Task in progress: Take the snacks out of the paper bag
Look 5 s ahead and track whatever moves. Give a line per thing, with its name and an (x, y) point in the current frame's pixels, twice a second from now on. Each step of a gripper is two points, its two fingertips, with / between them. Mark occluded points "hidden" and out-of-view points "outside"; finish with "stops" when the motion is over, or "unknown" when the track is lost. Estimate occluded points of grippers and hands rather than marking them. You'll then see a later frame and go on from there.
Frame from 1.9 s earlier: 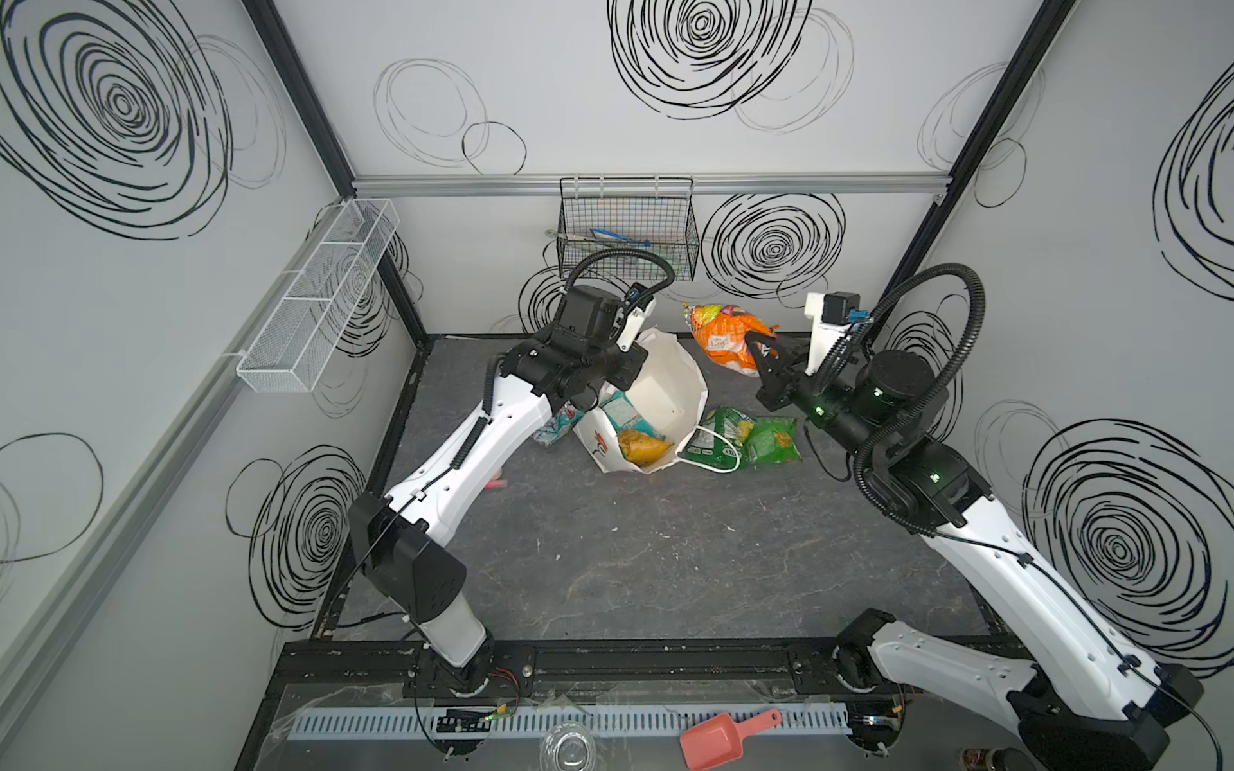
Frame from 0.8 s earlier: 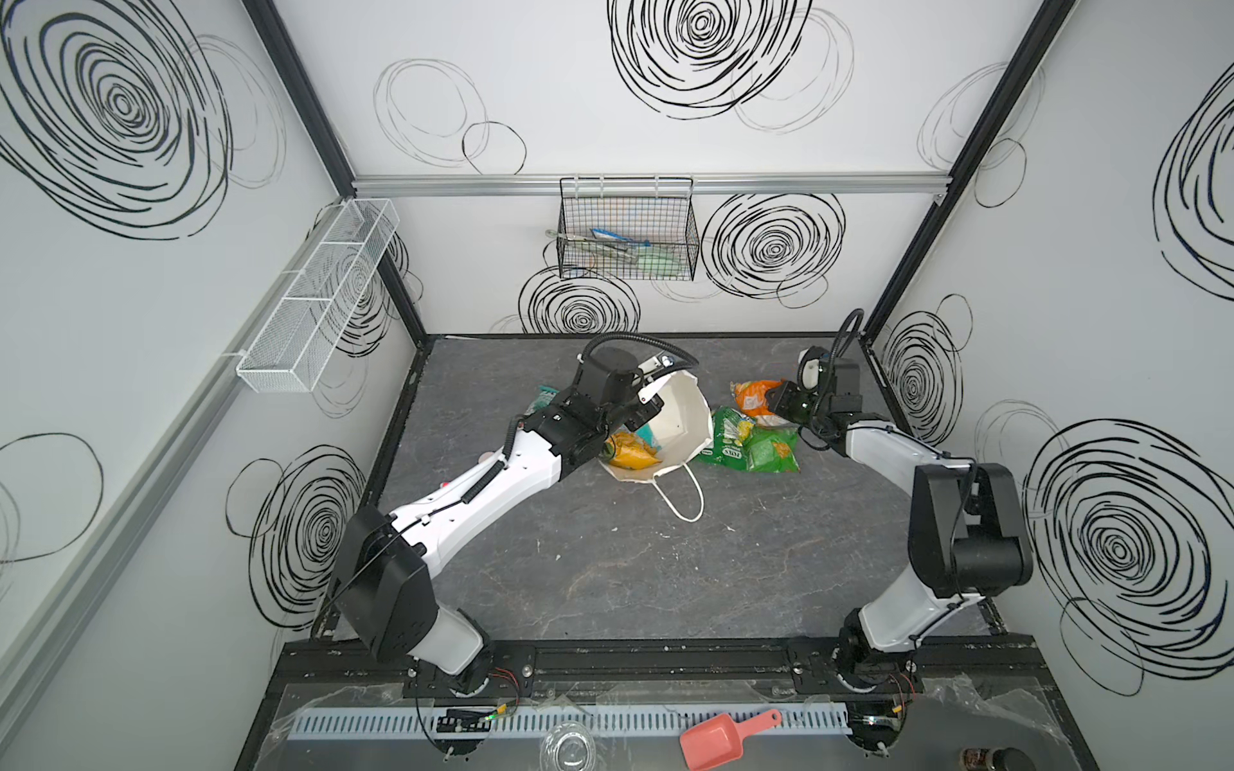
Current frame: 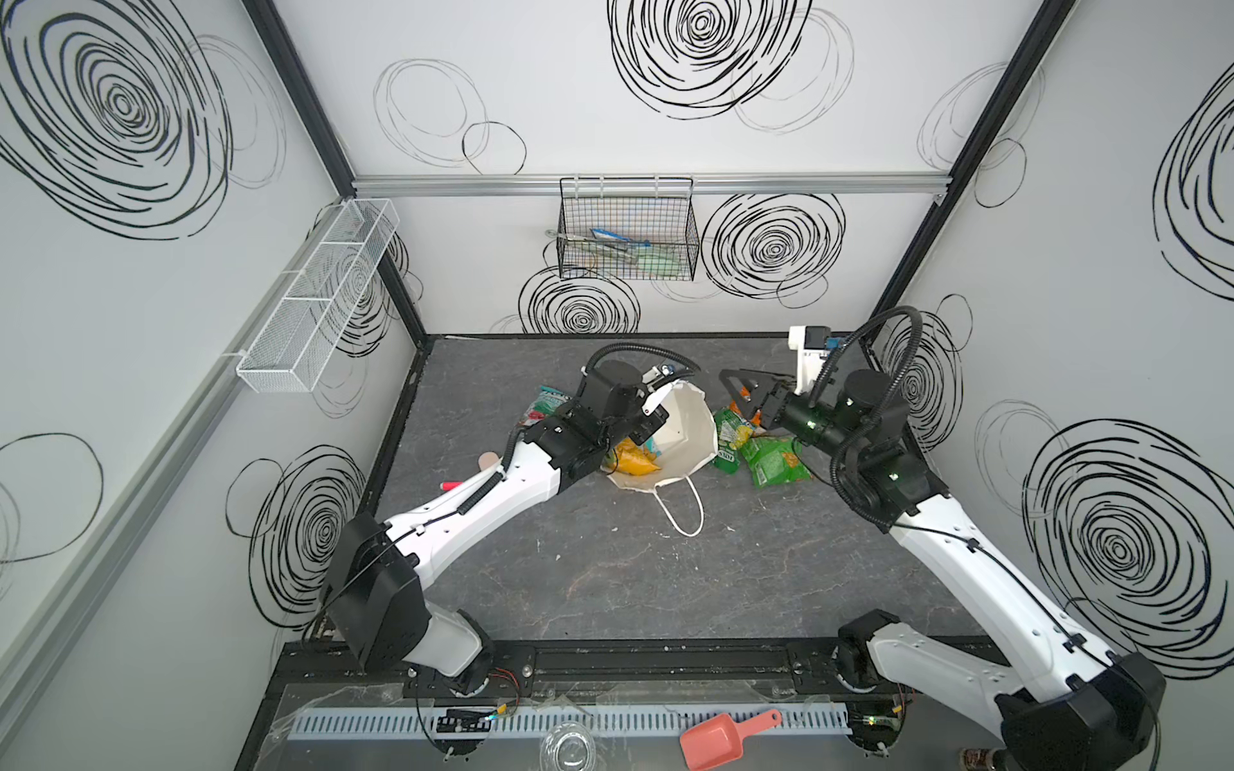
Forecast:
white paper bag with red flowers: (659, 436) (646, 434) (643, 431) (636, 428) (636, 428) (638, 428) (639, 428) (637, 419) (634, 412) stops
yellow snack packet: (632, 457) (629, 457) (631, 455) (636, 453) (638, 455) hidden hidden (646, 418) (652, 412) (673, 381) (722, 349)
left gripper: (646, 438)/(652, 438) (642, 428)/(648, 428) (636, 415)/(642, 415) (632, 405)/(638, 405) (636, 403)/(642, 403) (636, 403)/(642, 403) (636, 403)/(642, 403) (632, 399)/(637, 399) (626, 397)/(632, 397) (622, 397)/(628, 397) (616, 393)/(622, 393)
right gripper: (723, 372)/(742, 412) (659, 424)/(681, 457) (644, 447)/(665, 474) (629, 459)/(650, 480) (634, 453)/(644, 476) (634, 453)/(644, 471) (639, 448)/(648, 461) (646, 431)/(649, 441) (654, 412)/(654, 419) (679, 386)/(679, 394) (729, 367)/(729, 374)

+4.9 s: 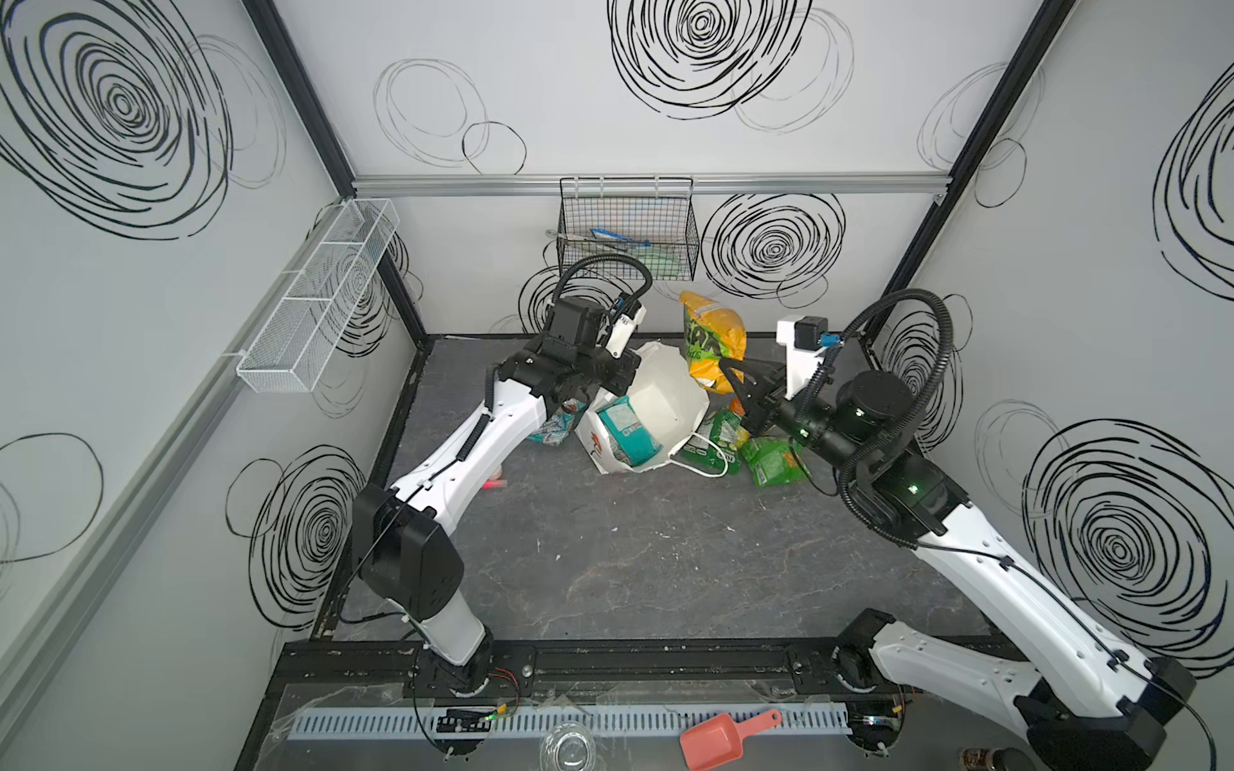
white paper bag with red flowers: (640, 409) (639, 407) (638, 407) (641, 408) (643, 408) (644, 407) (646, 407) (644, 416) (642, 428) stops
yellow snack packet: (713, 341) (758, 381) (760, 448) (747, 493) (745, 500) stops
left gripper: (617, 393)/(623, 393) (614, 392)/(620, 392) (613, 391)/(619, 391) (619, 394)/(625, 394) (622, 394)/(628, 394) (623, 392)/(629, 392) (624, 390)/(630, 390) (632, 402)/(638, 402) (642, 418)/(648, 418) stops
right gripper: (721, 359)/(721, 366) (761, 399)/(761, 406) (761, 460)/(760, 468) (740, 501)/(745, 519) (710, 477)/(722, 501) (680, 443)/(697, 470) (650, 408)/(672, 438) (643, 421)/(661, 448) (642, 445)/(654, 468) (643, 433)/(654, 455) (644, 425)/(653, 445)

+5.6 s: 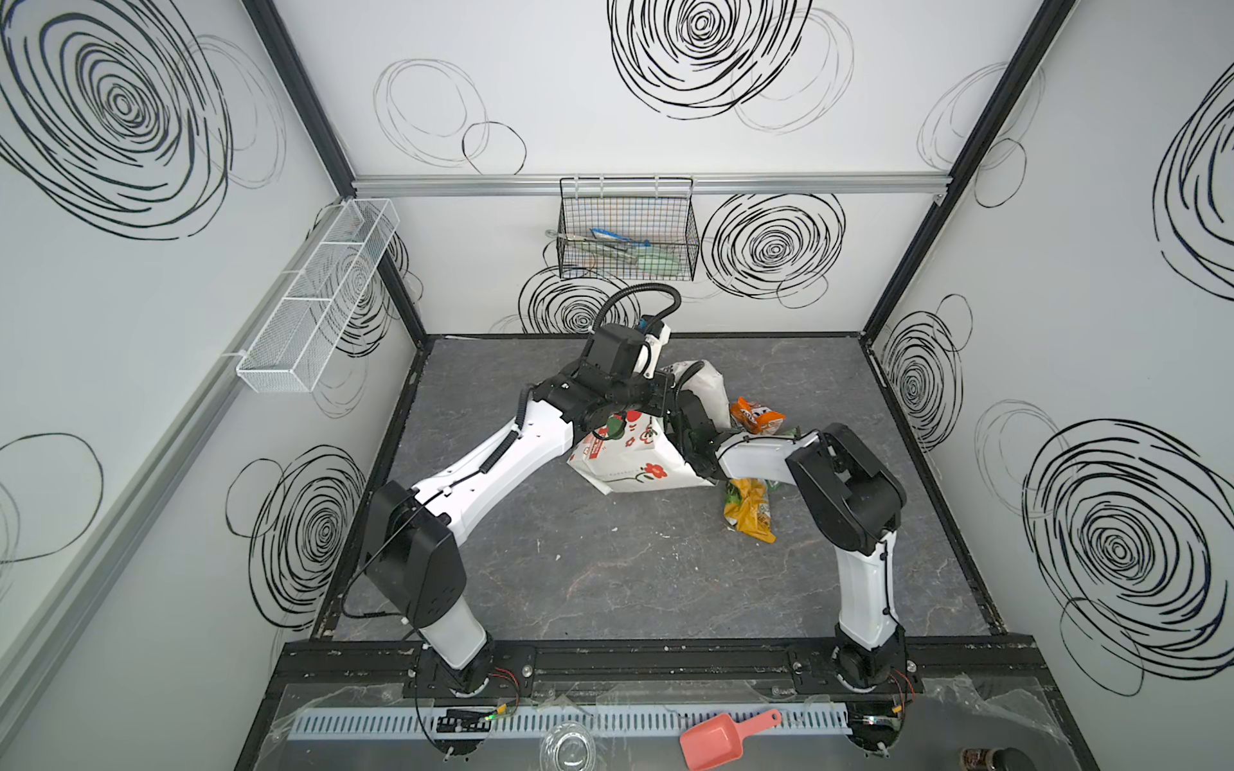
left gripper: (654, 411)/(659, 411) (654, 414)/(659, 414) (648, 411)/(654, 411) (652, 410)/(658, 410) (662, 416)/(667, 416) (663, 414)/(669, 414) (664, 412)/(670, 412) (658, 409)/(662, 411) (639, 405)/(639, 413) (621, 402)/(616, 414) (620, 394)/(614, 409)
right gripper: (644, 418)/(652, 438) (642, 420)/(650, 439) (654, 422)/(659, 441) (658, 425)/(664, 444) (653, 427)/(659, 447) (651, 425)/(657, 445) (649, 423)/(655, 443) (648, 420)/(655, 439) (647, 416)/(658, 434) (646, 411)/(661, 429) (652, 397)/(671, 412)

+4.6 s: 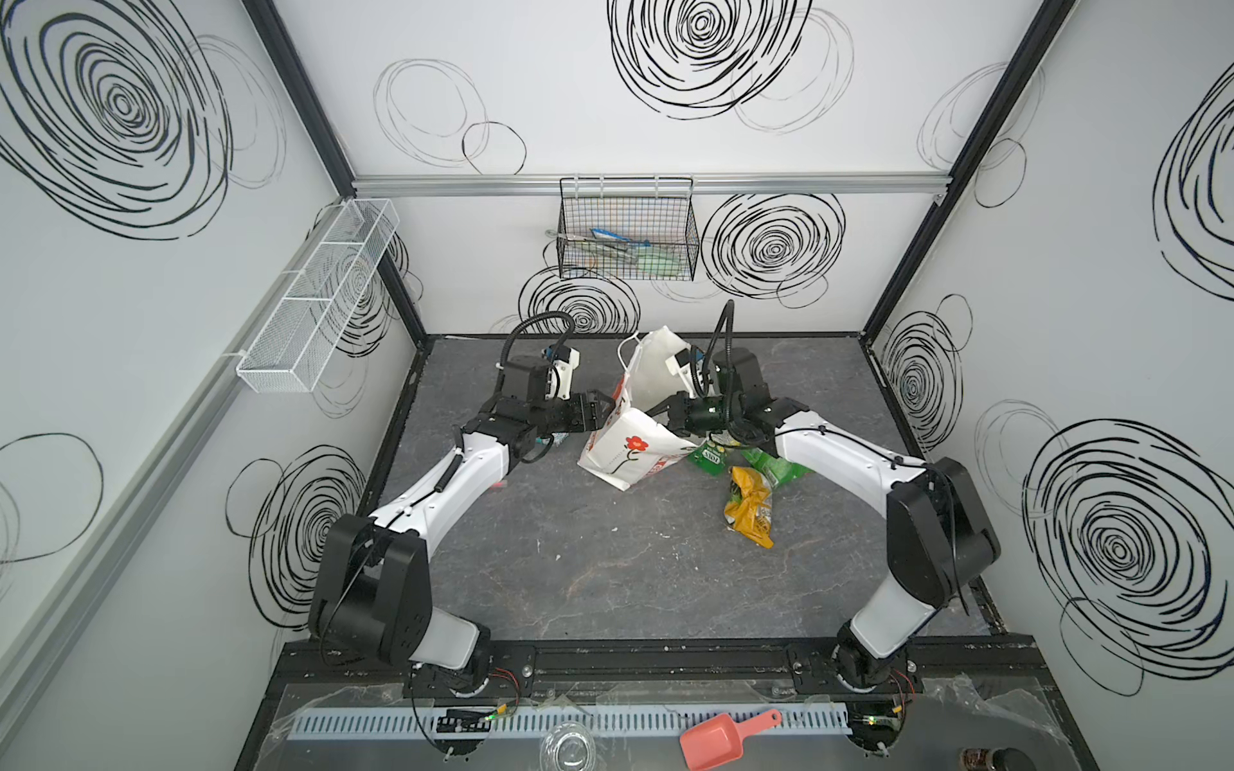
white paper bag with red flowers: (644, 411) (646, 411) (645, 411) (640, 411) (629, 406) (627, 412) (615, 424) (594, 426) (575, 428) (570, 425) (564, 420)
left gripper: (617, 401)/(611, 414) (621, 385)/(615, 402) (643, 352)/(637, 377) (668, 352)/(660, 377) (660, 379)/(652, 395) (650, 416)/(642, 424) (642, 428)/(635, 438) (604, 374)/(599, 390) (609, 363)/(601, 378) (622, 354)/(612, 375) (610, 339)/(598, 362)
right gripper: (646, 411)/(661, 428) (652, 396)/(671, 412) (649, 401)/(668, 419) (644, 413)/(664, 431) (645, 420)/(665, 439) (644, 436)/(663, 455) (640, 460)/(657, 478) (639, 449)/(656, 467) (633, 444)/(650, 460) (632, 428)/(651, 446) (615, 408)/(636, 430)

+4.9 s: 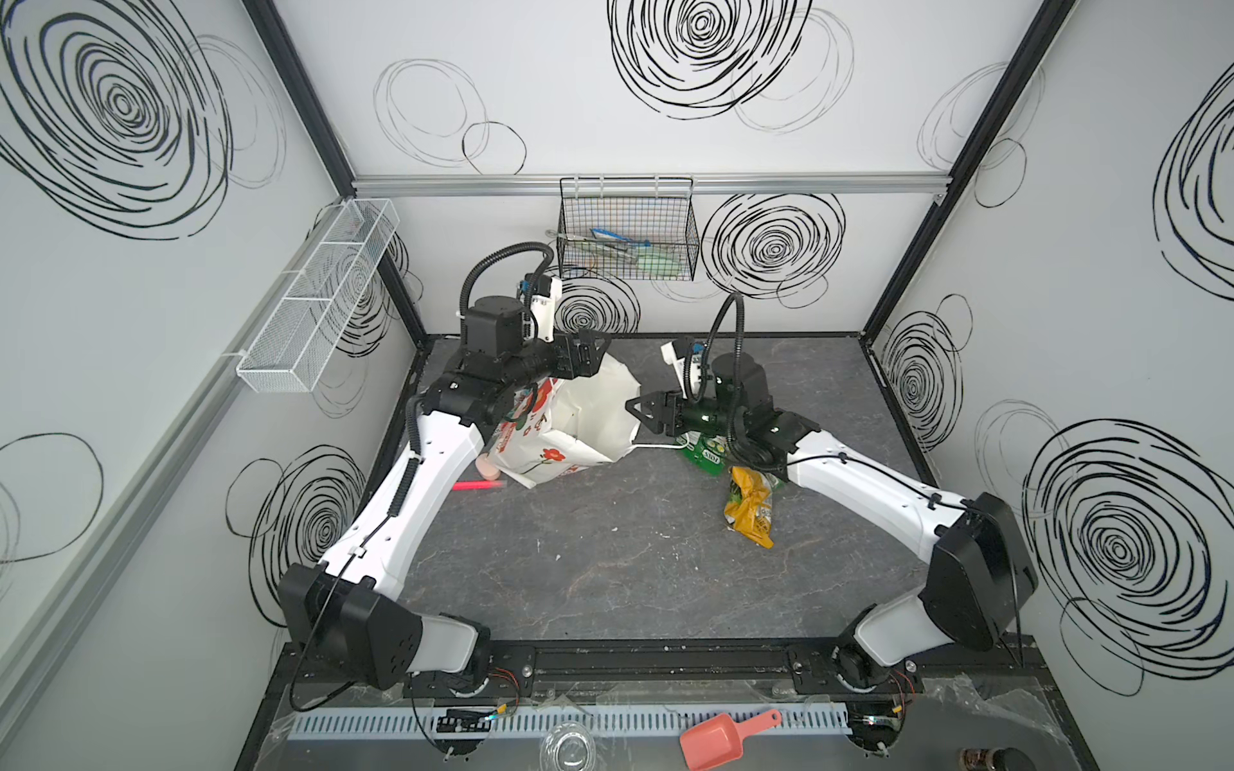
left gripper: (611, 341)/(600, 364) (604, 332)/(594, 355) (589, 327)/(579, 350) (474, 339)/(480, 360) (488, 393)/(496, 411) (507, 398)/(513, 412) (514, 397)/(520, 411) (521, 399)/(525, 409) (520, 404)/(523, 412) stops
right gripper: (625, 403)/(646, 426) (575, 428)/(596, 447) (570, 430)/(589, 449) (563, 426)/(582, 443) (559, 409)/(575, 430) (561, 396)/(570, 417) (556, 395)/(564, 416) (552, 398)/(560, 419) (566, 400)/(574, 419) (589, 399)/(598, 416) (617, 391)/(630, 406)

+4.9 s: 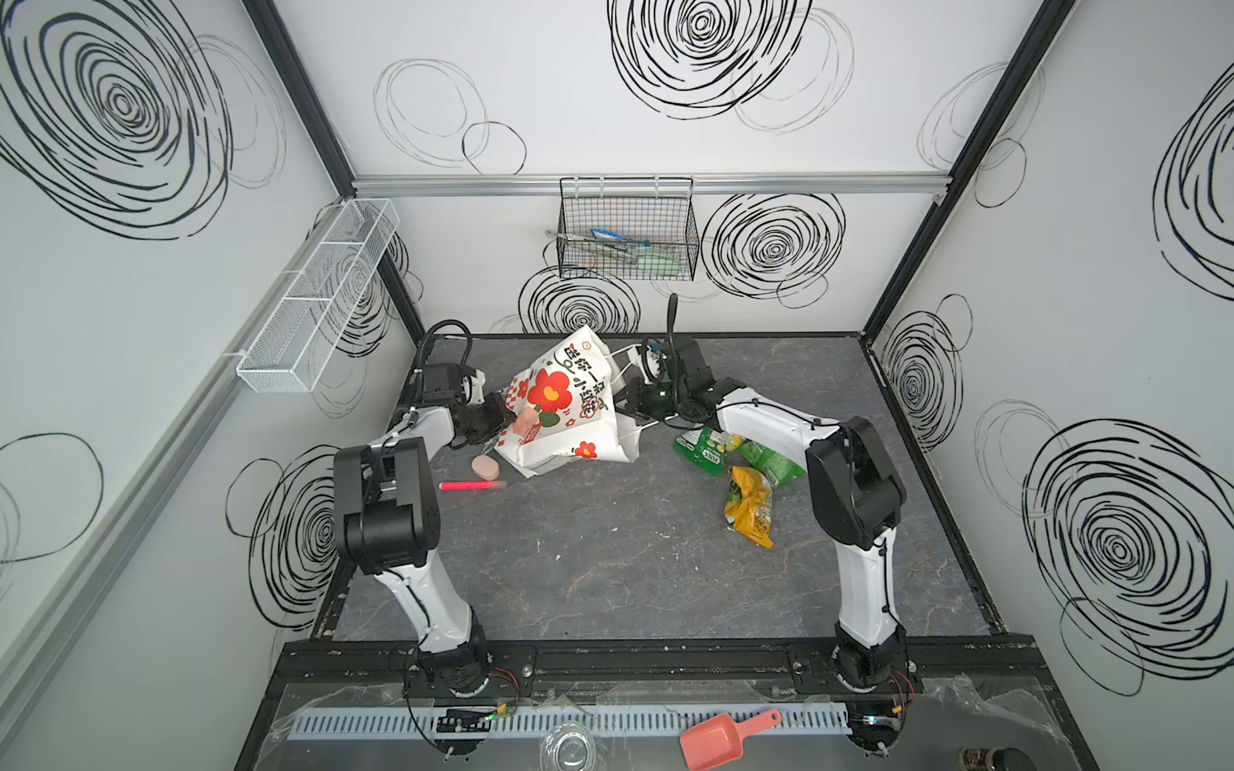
right gripper: (613, 395)/(625, 411) (632, 374)/(650, 389) (610, 397)/(626, 415) (594, 411)/(611, 431) (602, 413)/(623, 434) (601, 416)/(621, 437) (589, 410)/(607, 430) (588, 404)/(607, 426) (586, 402)/(603, 424) (583, 400)/(597, 422) (580, 399)/(592, 420)

